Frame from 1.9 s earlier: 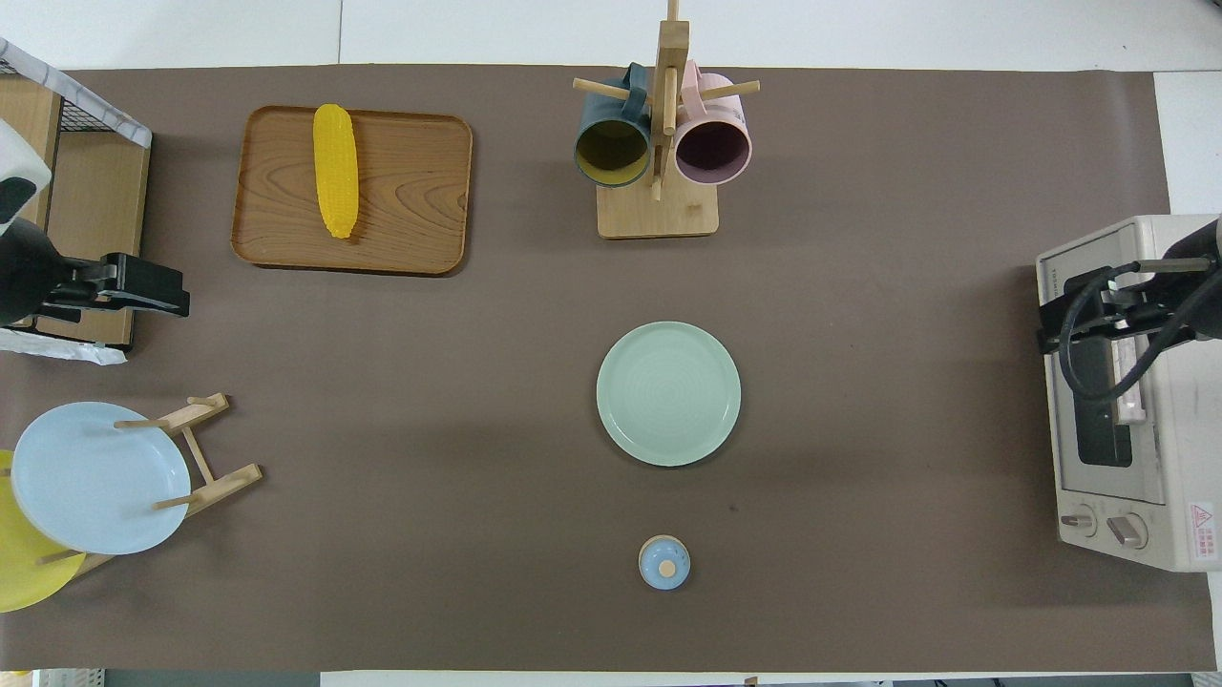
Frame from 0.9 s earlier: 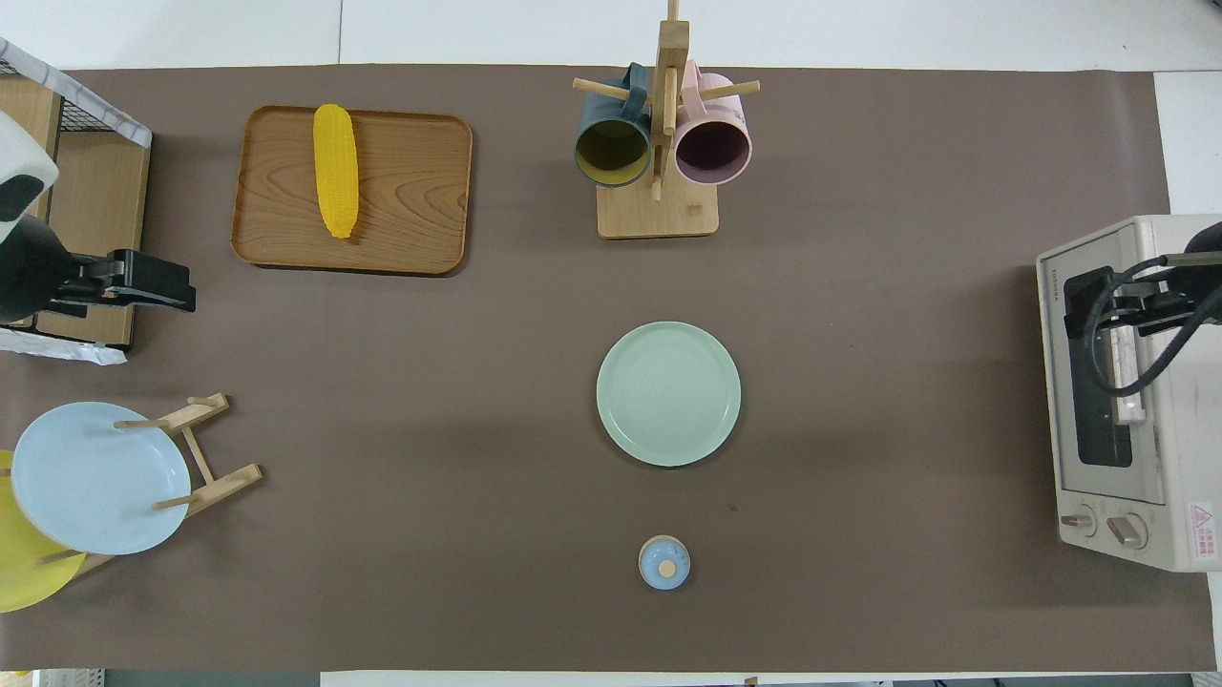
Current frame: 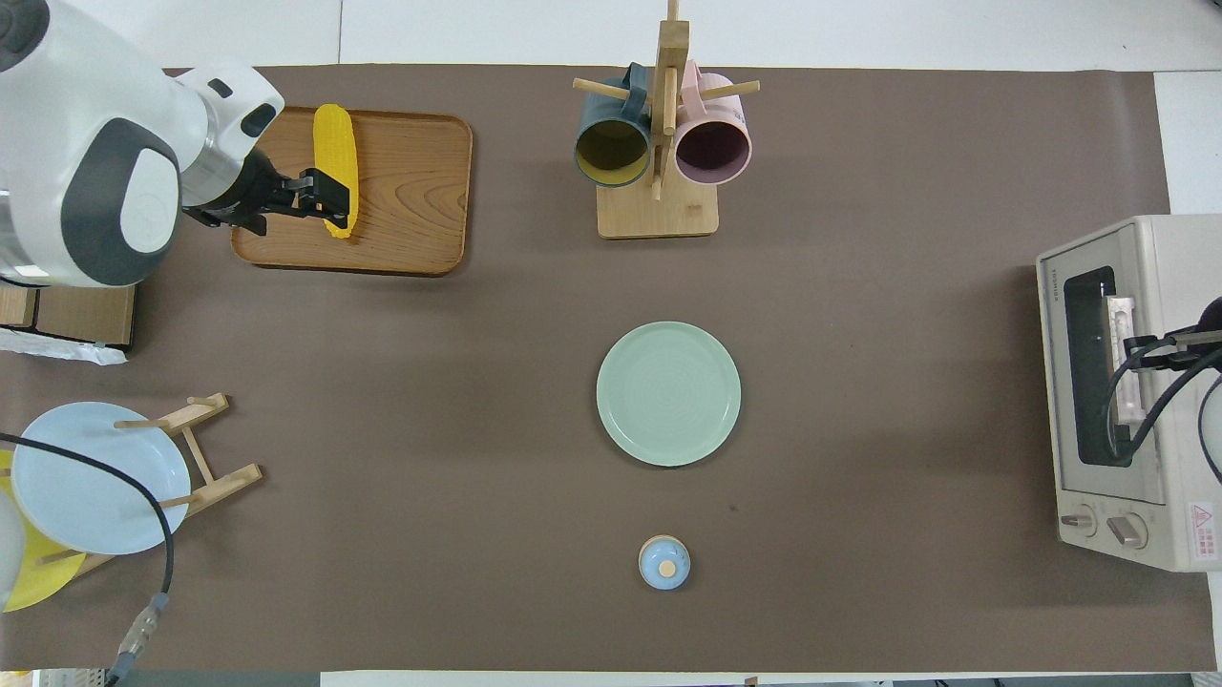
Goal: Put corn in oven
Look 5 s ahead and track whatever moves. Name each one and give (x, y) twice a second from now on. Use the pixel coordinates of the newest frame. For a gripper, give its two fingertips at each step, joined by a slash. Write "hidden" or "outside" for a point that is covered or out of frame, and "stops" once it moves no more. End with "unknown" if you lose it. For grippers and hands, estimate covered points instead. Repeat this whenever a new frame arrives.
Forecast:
yellow corn cob: (336, 172) (336, 172) (336, 172) (336, 172) (336, 172) (341, 173) (336, 176) (495, 308) (608, 390) (680, 435) (678, 419)
oven door with glass window: (1102, 366) (1102, 366) (1102, 366) (1088, 366) (1060, 368) (1024, 370) (1006, 372) (993, 374) stops
robot's left gripper: (340, 213)/(266, 220) (357, 170)/(288, 177) (350, 157)/(282, 160) (358, 154)/(293, 156) (354, 148)/(310, 150) (355, 149)/(317, 152) (354, 146)/(312, 155) (508, 270)/(464, 282) (644, 376)/(601, 383) (698, 404)/(657, 407) (692, 387)/(652, 390)
robot's right gripper: (1139, 360)/(1138, 360) (1131, 370)/(1130, 370) (1127, 377)/(1126, 377) (1109, 376)/(1109, 376) (1049, 372)/(1049, 372) (973, 357)/(972, 357) (942, 351)/(941, 351) (914, 353)/(914, 353) (890, 338)/(889, 338) (920, 338)/(886, 342) (934, 350)/(856, 361)

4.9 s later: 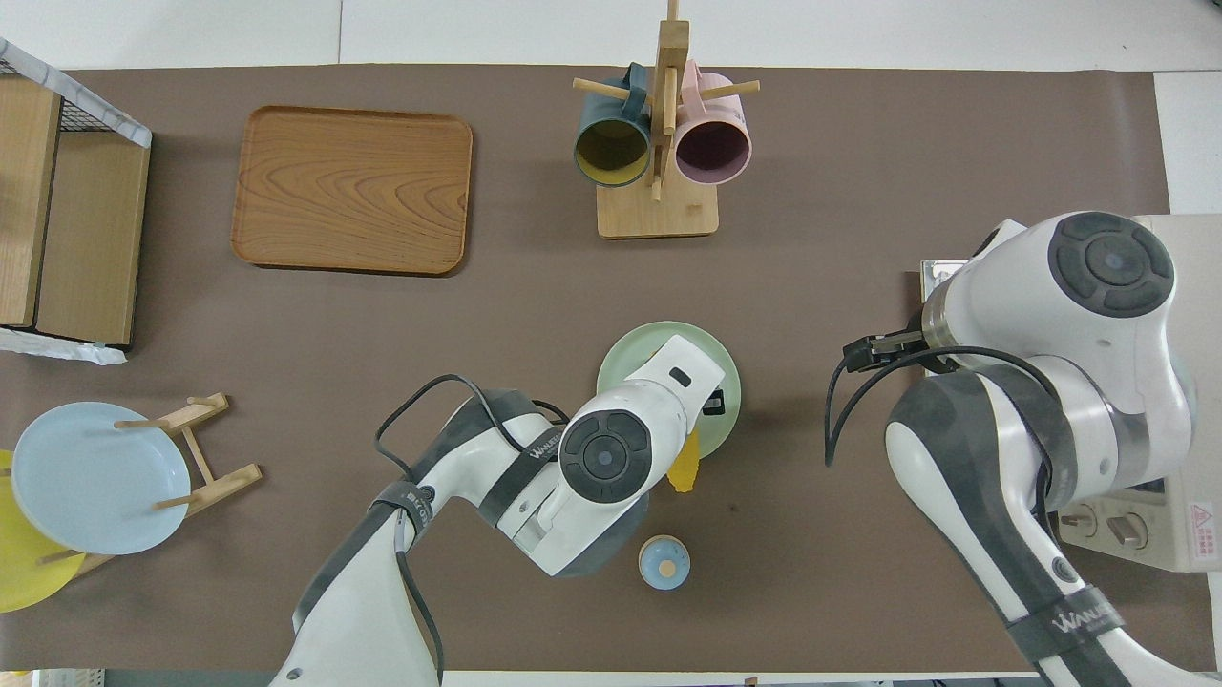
yellow corn cob: (680, 422) (670, 409) (664, 399) (661, 393) (661, 393) (661, 393) (663, 393) (679, 384) (749, 355) (891, 342) hidden
light green plate: (668, 393) (668, 393) (668, 393) (668, 393) (668, 393) (668, 393) (671, 393) (680, 386) (749, 356) (887, 343) (1022, 347)
robot's left gripper: (693, 389)/(654, 392) (688, 380)/(643, 381) (667, 363)/(597, 370) (536, 319)/(458, 331) (319, 296)/(228, 309) (189, 304)/(84, 317) (180, 332)/(73, 345) (182, 319)/(78, 333) (198, 316)/(96, 323) (199, 285)/(100, 292) (203, 297)/(103, 303)
robot's right gripper: (941, 349)/(863, 361) (926, 353)/(848, 362) (917, 355)/(840, 366) (849, 368)/(772, 385) (694, 385)/(620, 401) (630, 377)/(581, 389) (621, 382)/(589, 390) (611, 389)/(609, 390) (654, 371)/(652, 372) (816, 346)/(814, 346) (922, 357)/(920, 358)

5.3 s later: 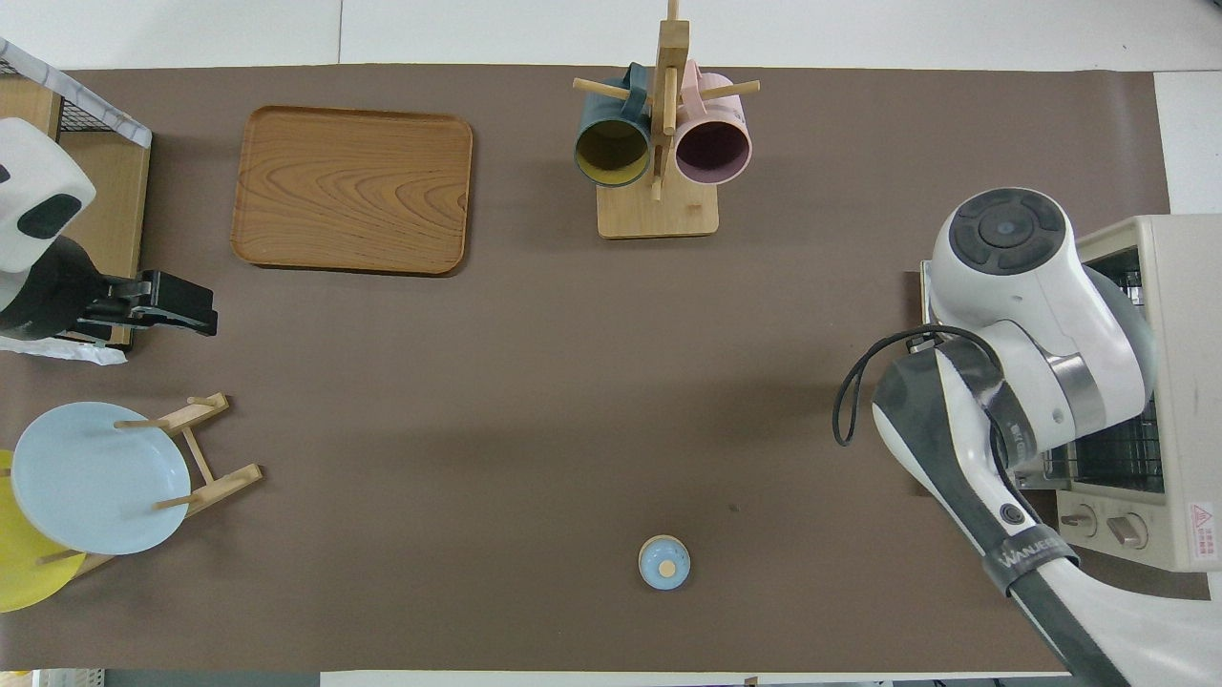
light green plate: (1079, 347) hidden hidden hidden (1102, 372) (1102, 372) (1102, 372) (1102, 372) (1102, 372) (1105, 371) (1119, 368)
robot's left gripper: (203, 318)/(103, 324) (195, 330)/(93, 336) (182, 333)/(77, 339) stops
robot's right gripper: (965, 355)/(962, 355) (998, 372)/(996, 373) (1043, 382)/(1040, 382) (1066, 382)/(1021, 392) (1014, 378)/(992, 383) (906, 389)/(905, 389) (890, 409)/(889, 409) (908, 428)/(907, 428) (921, 439)/(921, 439) (955, 430)/(955, 430) (1056, 434)/(1055, 434)

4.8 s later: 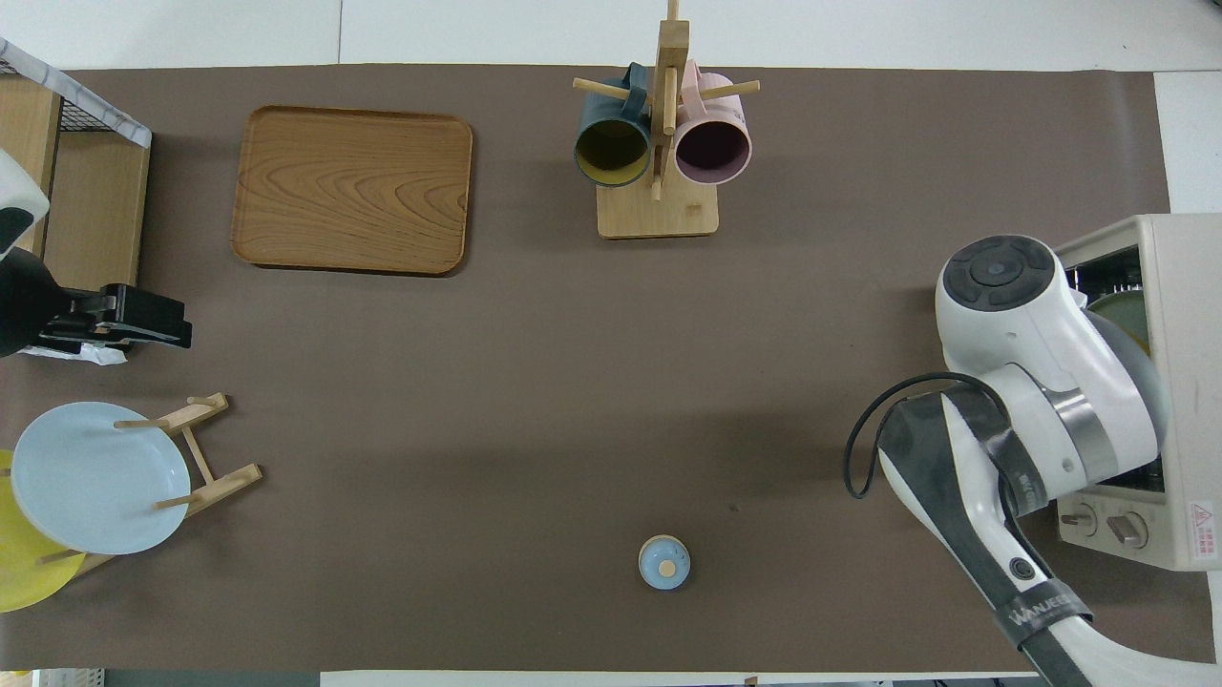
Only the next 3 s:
light green plate: (1119, 368) hidden hidden hidden (1151, 368) stops
robot's right gripper: (1007, 431)/(1007, 431) (1139, 436)/(1139, 437) (1140, 409)/(1139, 409) (1158, 367)/(1123, 373) (1204, 347)/(1096, 360) (1173, 325)/(1066, 333) (1194, 323)/(1085, 328)

